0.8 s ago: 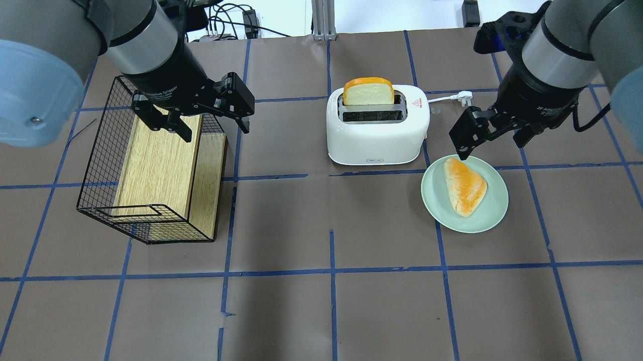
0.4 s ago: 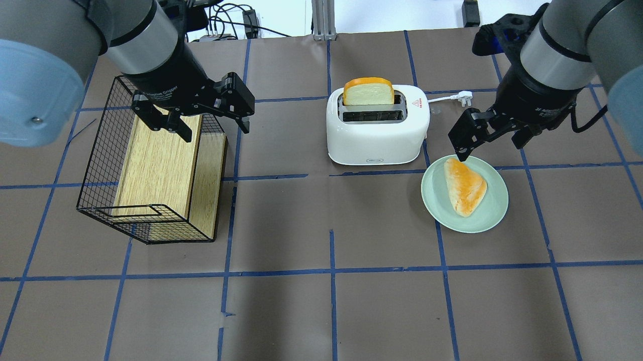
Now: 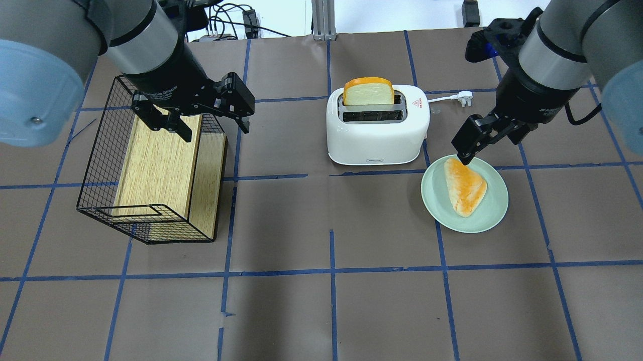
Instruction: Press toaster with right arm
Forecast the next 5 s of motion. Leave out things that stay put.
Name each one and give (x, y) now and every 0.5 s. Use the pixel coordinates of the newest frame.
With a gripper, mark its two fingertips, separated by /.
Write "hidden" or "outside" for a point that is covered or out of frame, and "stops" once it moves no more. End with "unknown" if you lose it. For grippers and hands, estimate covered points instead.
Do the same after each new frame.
right gripper: (464, 163)/(514, 142) (471, 135)/(485, 134) (463, 109)/(474, 110) (452, 97)/(463, 98) (443, 101)/(454, 101) (438, 109)/(449, 109) (436, 117)/(448, 115) (436, 122)/(448, 120) (435, 123)/(448, 121) (435, 126)/(447, 124) (435, 129)/(447, 127)

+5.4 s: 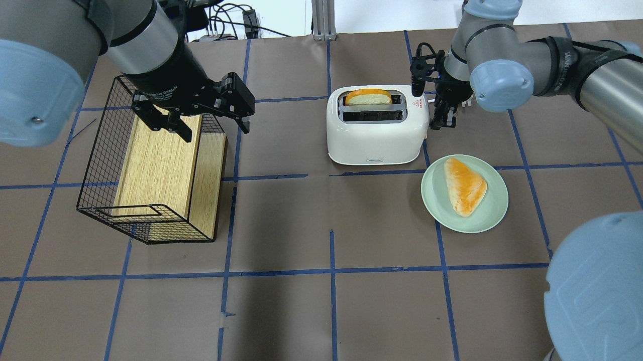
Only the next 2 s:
right gripper: (435, 129)/(447, 127) (444, 116)/(458, 114) (450, 110)/(462, 109) (454, 114)/(482, 106) (455, 116)/(506, 101)

